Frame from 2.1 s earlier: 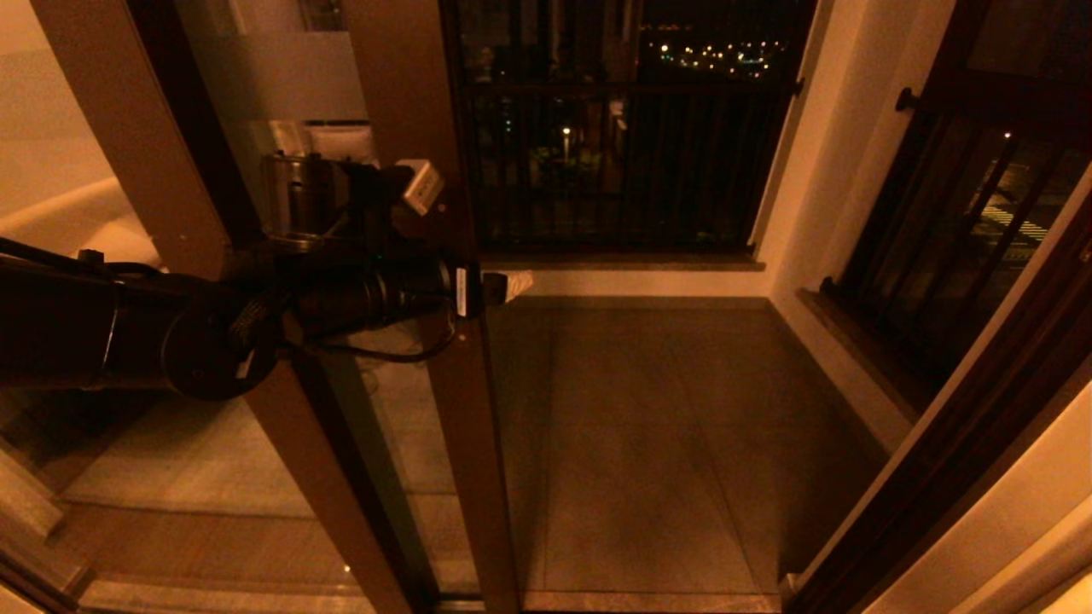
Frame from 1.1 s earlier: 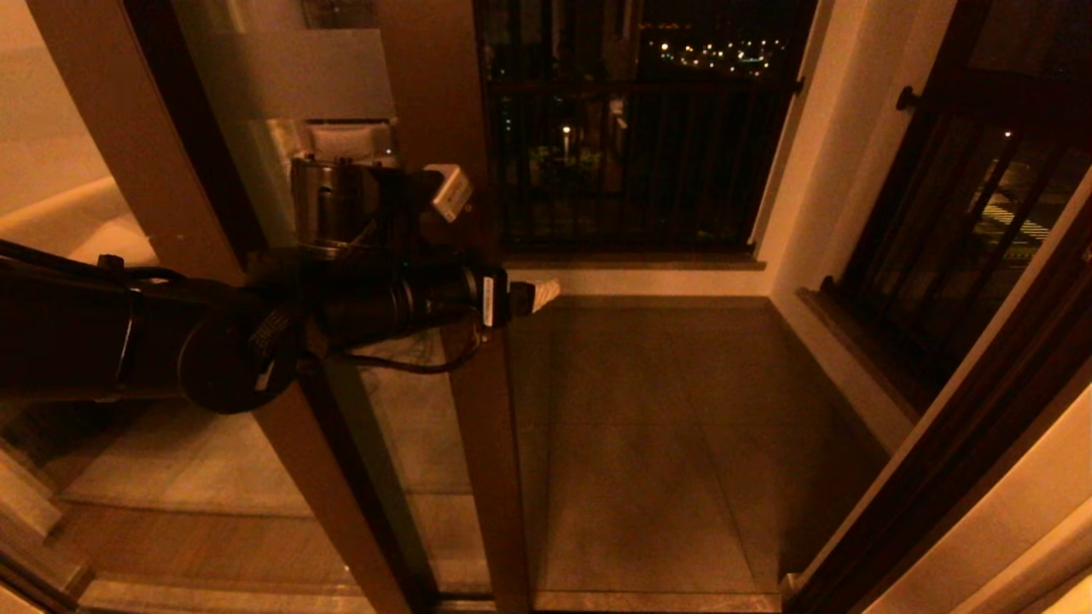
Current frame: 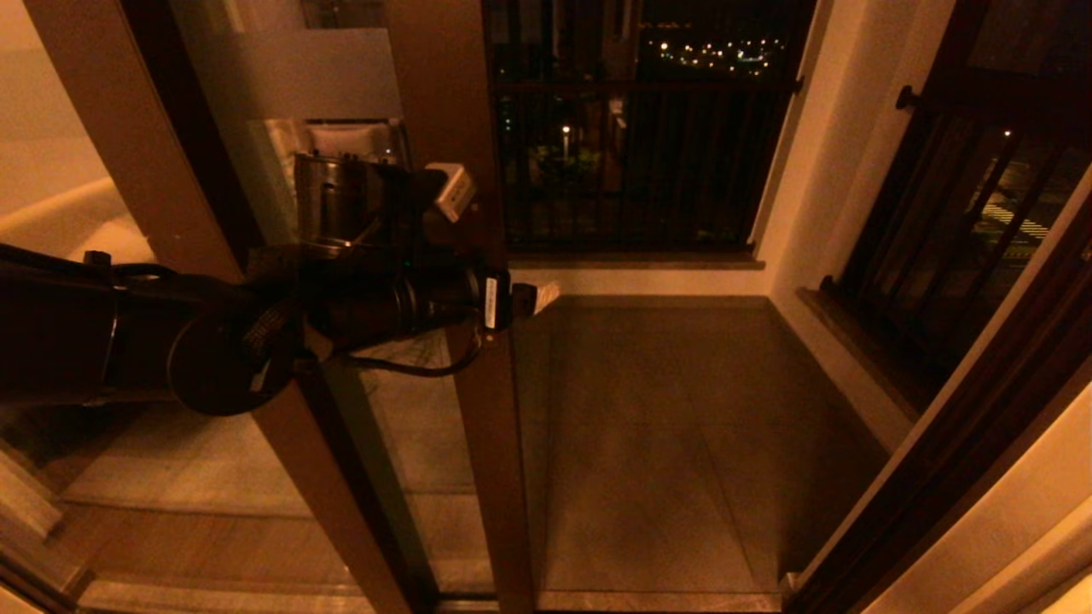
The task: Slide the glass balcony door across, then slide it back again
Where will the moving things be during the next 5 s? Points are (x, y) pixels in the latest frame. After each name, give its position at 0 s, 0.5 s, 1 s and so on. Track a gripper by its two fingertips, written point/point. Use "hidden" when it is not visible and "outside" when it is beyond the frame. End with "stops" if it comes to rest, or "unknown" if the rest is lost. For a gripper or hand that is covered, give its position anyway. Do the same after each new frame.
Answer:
sliding glass door: (290, 297) (292, 297) (300, 296) (311, 295) (333, 293) (354, 293) (374, 291) stops
robot's left gripper: (491, 242)/(574, 259) (504, 238)/(585, 253) (533, 240)/(616, 258) (552, 240)/(637, 261) (580, 237)/(667, 262) (619, 239)/(708, 266) (630, 246)/(727, 278) (517, 223)/(631, 257) (122, 286)/(201, 304) outside outside

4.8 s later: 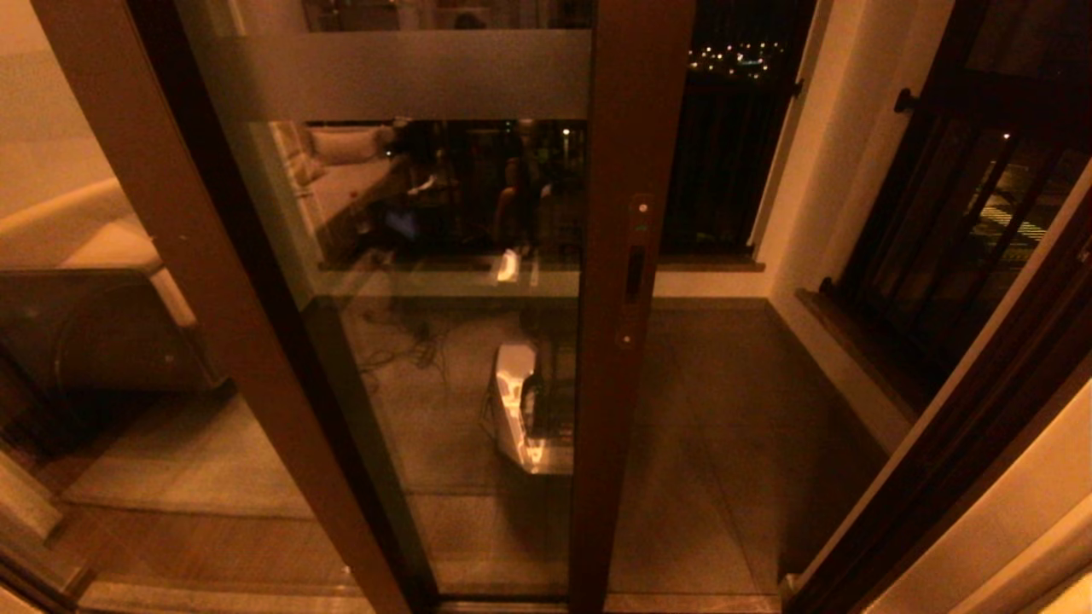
robot's right gripper: outside outside outside outside outside (1060, 303)/(1061, 304) (956, 316)/(961, 316) (832, 220)/(836, 220) (691, 279)/(695, 278) (689, 259)/(693, 259) (681, 275)/(684, 274)

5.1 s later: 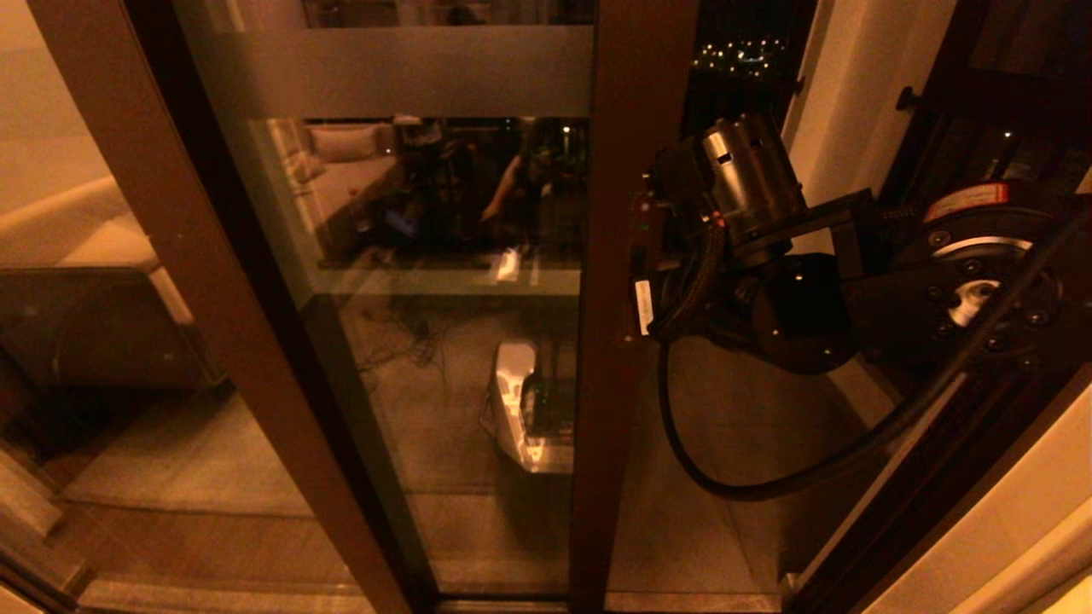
robot's right gripper: (688, 279)/(691, 279) (713, 261)/(716, 261) (691, 264)/(694, 263) (703, 265)/(706, 264) (717, 263)/(720, 263) (729, 263)/(732, 262) (742, 260)/(745, 260) (728, 253)/(731, 253) (708, 264)/(711, 264) (716, 257)/(719, 256) (721, 259)/(724, 258)

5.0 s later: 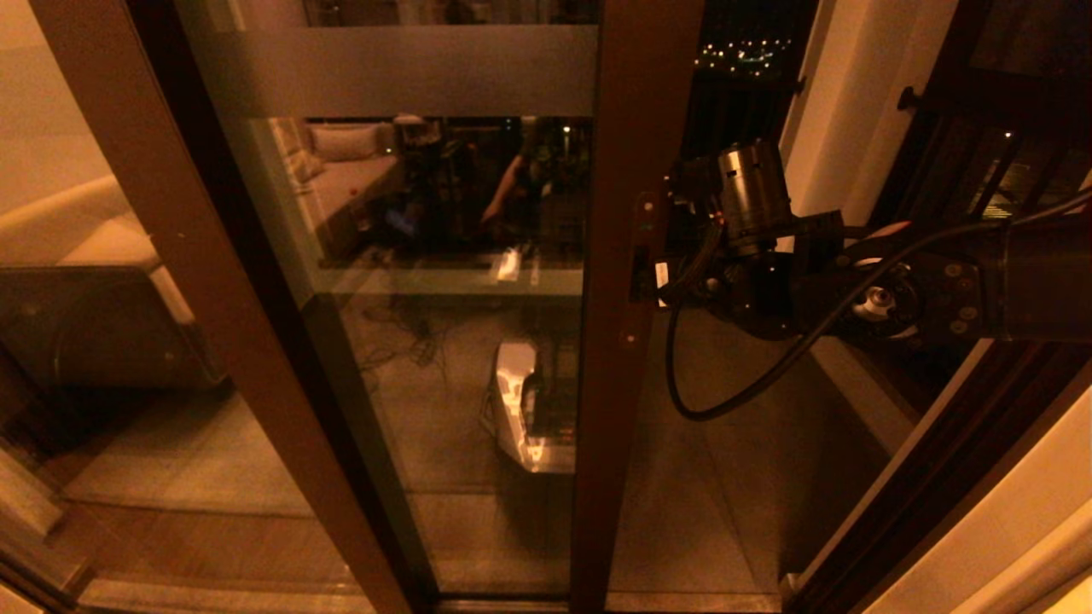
sliding glass door: (386, 290) (388, 290) (398, 289) (410, 288) (419, 288) (423, 288) (426, 288) (433, 287) (447, 287) (458, 287) (465, 285)
robot's right gripper: (721, 259)/(724, 258) (734, 258)/(736, 257) (739, 257)/(742, 256) (754, 257)/(757, 257) (765, 256)/(768, 255) (774, 260)/(777, 260) (782, 258)/(785, 258) (792, 257)/(795, 257) (805, 255)/(808, 254) (816, 255)/(819, 254) (828, 257)/(832, 257)

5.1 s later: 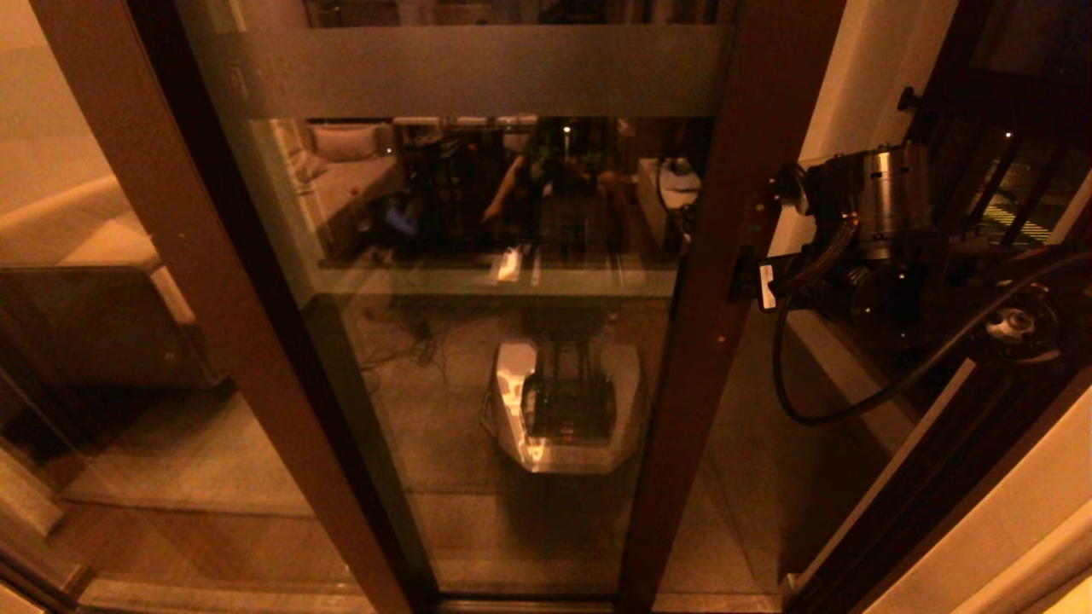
sliding glass door: (466, 285) (467, 285) (472, 285) (478, 285) (489, 285) (500, 285) (512, 285) (515, 285) (516, 285) stops
robot's right gripper: (829, 256)/(832, 256) (835, 259)/(838, 259) (843, 259)/(846, 258) (849, 259)/(852, 259) (862, 259)/(865, 259) (874, 260)/(877, 259) (886, 260)/(890, 260) (899, 259)/(902, 259) (904, 259)/(908, 259) stops

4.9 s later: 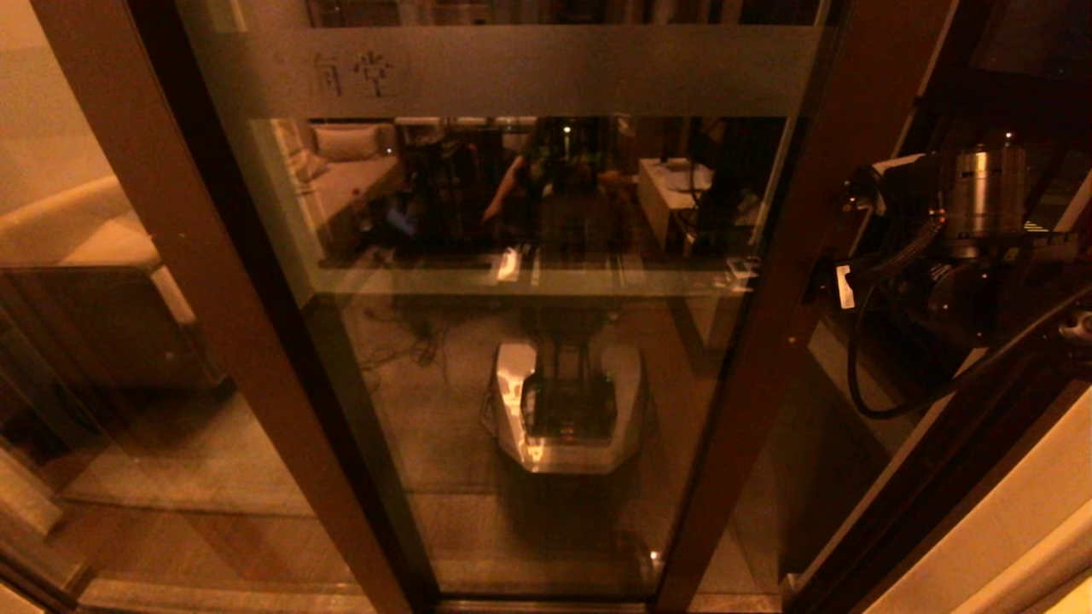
sliding glass door: (524, 283) (527, 283) (532, 283) (544, 283) (556, 283) stops
robot's right gripper: (912, 259)/(916, 258) (920, 259)/(923, 258) (929, 259)/(932, 259) (940, 259)/(944, 258) (952, 257)/(955, 256) (956, 261)/(959, 260) (951, 254)/(955, 254) (1001, 274)/(1005, 274) (996, 316)/(1000, 317) (978, 286)/(982, 287) (971, 284)/(976, 285)

